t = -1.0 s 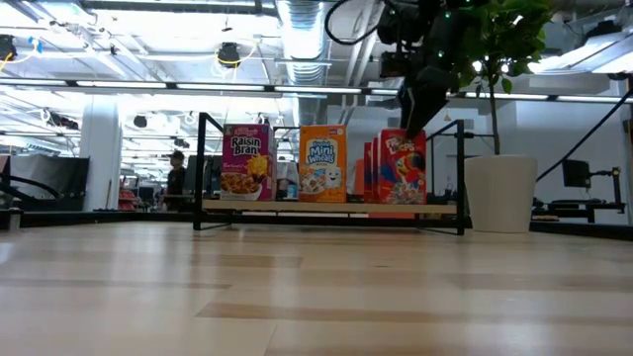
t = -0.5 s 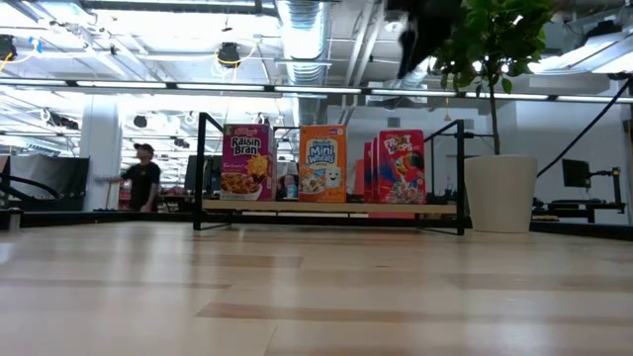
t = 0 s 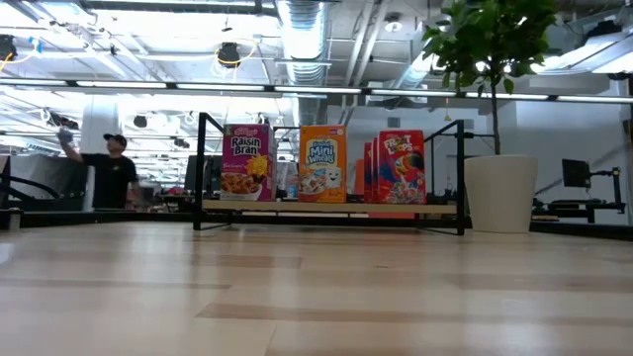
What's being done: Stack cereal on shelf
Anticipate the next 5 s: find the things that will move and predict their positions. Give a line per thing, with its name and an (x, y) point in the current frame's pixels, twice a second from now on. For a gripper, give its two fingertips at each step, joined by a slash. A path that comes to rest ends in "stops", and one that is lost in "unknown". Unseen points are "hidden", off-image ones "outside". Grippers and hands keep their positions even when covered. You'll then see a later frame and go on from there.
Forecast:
robot's left gripper: outside outside (141, 27)/(132, 5) (142, 68)/(132, 47) (142, 62)/(131, 40) stops
robot's right gripper: outside/(460, 0) outside/(499, 10) (519, 23)/(496, 69) (517, 59)/(501, 102) (518, 96)/(506, 134) stops

